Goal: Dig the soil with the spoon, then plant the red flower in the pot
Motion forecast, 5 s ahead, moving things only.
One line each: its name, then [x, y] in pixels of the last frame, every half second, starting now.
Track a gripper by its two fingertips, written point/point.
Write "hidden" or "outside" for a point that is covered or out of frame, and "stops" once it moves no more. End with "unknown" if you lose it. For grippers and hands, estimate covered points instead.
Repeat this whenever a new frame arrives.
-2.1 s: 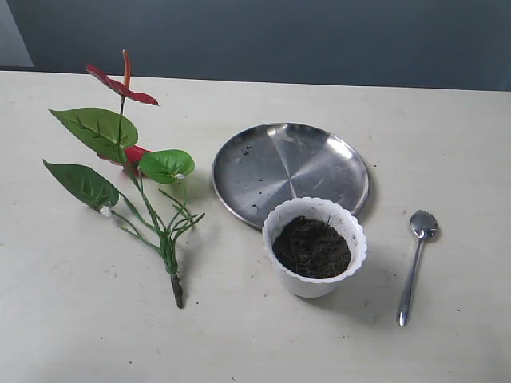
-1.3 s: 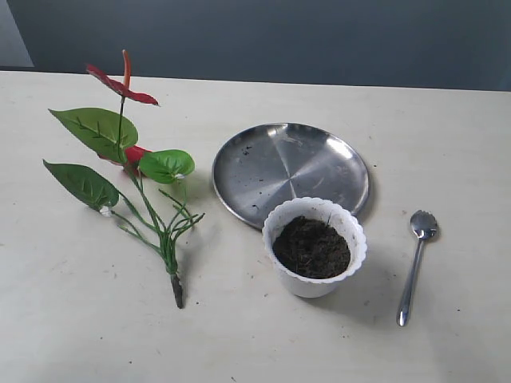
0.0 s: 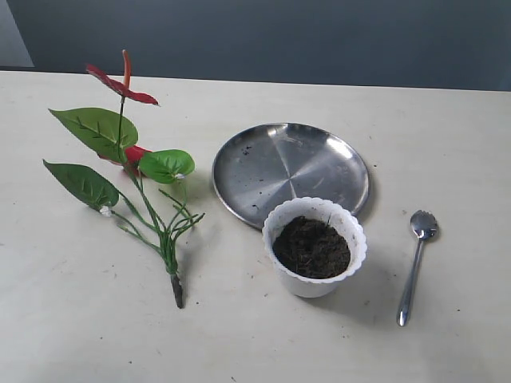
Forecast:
metal spoon: [416, 265] [416, 265] [416, 265] [416, 265] [428, 220] [438, 167] [403, 206] [377, 232] [377, 236] [385, 232] [379, 228]
black robot gripper: outside [472, 199]/[481, 202] [405, 233]/[427, 237] [401, 252]/[430, 257] [417, 215]/[437, 218] [429, 164]/[438, 164] [391, 202]/[394, 207] [362, 228]/[362, 236] [359, 231]/[359, 239] [365, 227]/[365, 235] [358, 221]/[358, 229]

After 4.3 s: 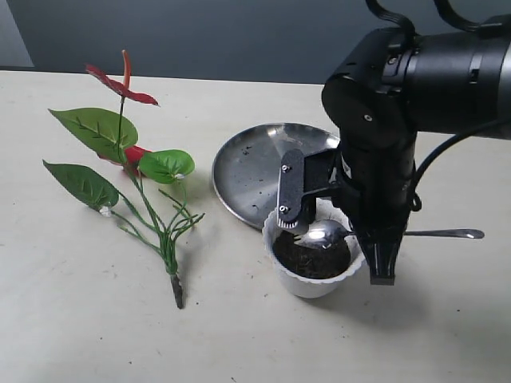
metal spoon: [387, 234] [381, 229] [375, 213] [355, 168] [317, 141] [300, 160] [299, 164] [296, 170] stops
red flower with green leaves: [128, 174] [128, 174] [128, 174] [128, 174] [128, 174] [128, 174] [128, 174] [128, 174] [128, 174] [127, 172] [121, 162]
black robot gripper: [368, 229]/[368, 237] [361, 224]/[361, 231] [356, 206]/[355, 214] [341, 158]/[338, 165] [310, 130]/[305, 136] [293, 147]/[288, 153] [295, 140]/[283, 147] [232, 148]/[212, 156] [145, 178]/[126, 186] [145, 185]/[124, 200] [147, 187]/[134, 195]

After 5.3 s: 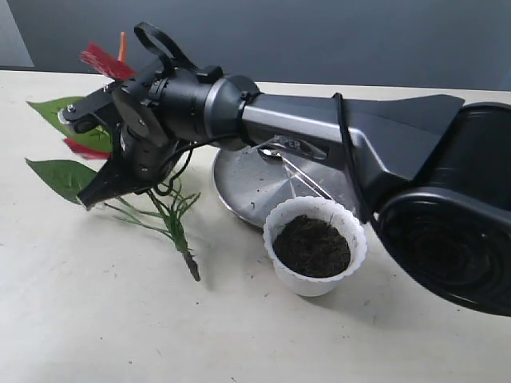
red flower with green leaves: [118, 156] [241, 58] [331, 58] [344, 103] [339, 119] [335, 124] [331, 129] [326, 135] [316, 139] stops
black robot gripper: [148, 188]/[140, 192] [242, 74]/[240, 83] [311, 75]/[313, 86] [315, 126]/[319, 136] [307, 144]/[310, 154] [302, 154]/[305, 163] [297, 164]/[299, 173] [292, 168]/[294, 177] [282, 176]/[284, 186] [277, 182]/[279, 191] [278, 183]/[279, 192]

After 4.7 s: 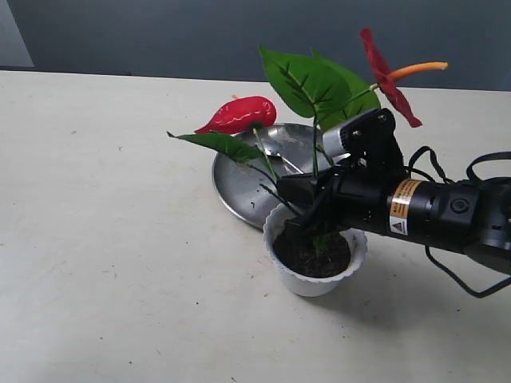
red flower with green leaves: [313, 139] [314, 138] [313, 148] [322, 148] [328, 149] [342, 153] [353, 162] [352, 164] [337, 155] stops
black robot gripper: [278, 182]/[279, 191] [278, 184]/[279, 193] [275, 196]/[277, 206] [280, 204]/[282, 213] [281, 209]/[283, 219] [279, 211]/[277, 222] [307, 204]/[284, 225] [315, 199]/[286, 225] [325, 188]/[294, 211] [331, 188]/[299, 212] [334, 193]/[303, 219]

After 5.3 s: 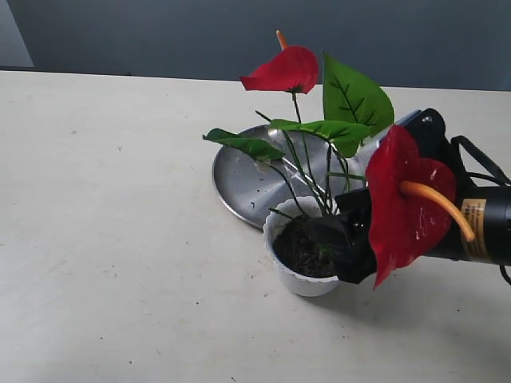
red flower with green leaves: [336, 156] [337, 159] [337, 163] [335, 167] [327, 174] [295, 146] [272, 141] [269, 139] stops
black robot gripper: [336, 199]/[306, 226] [338, 204]/[309, 231] [340, 210]/[312, 235] [346, 217]/[314, 242] [347, 232]/[317, 258] [361, 230]/[329, 254] [360, 226]/[337, 246] [357, 223]/[350, 234] outside outside outside

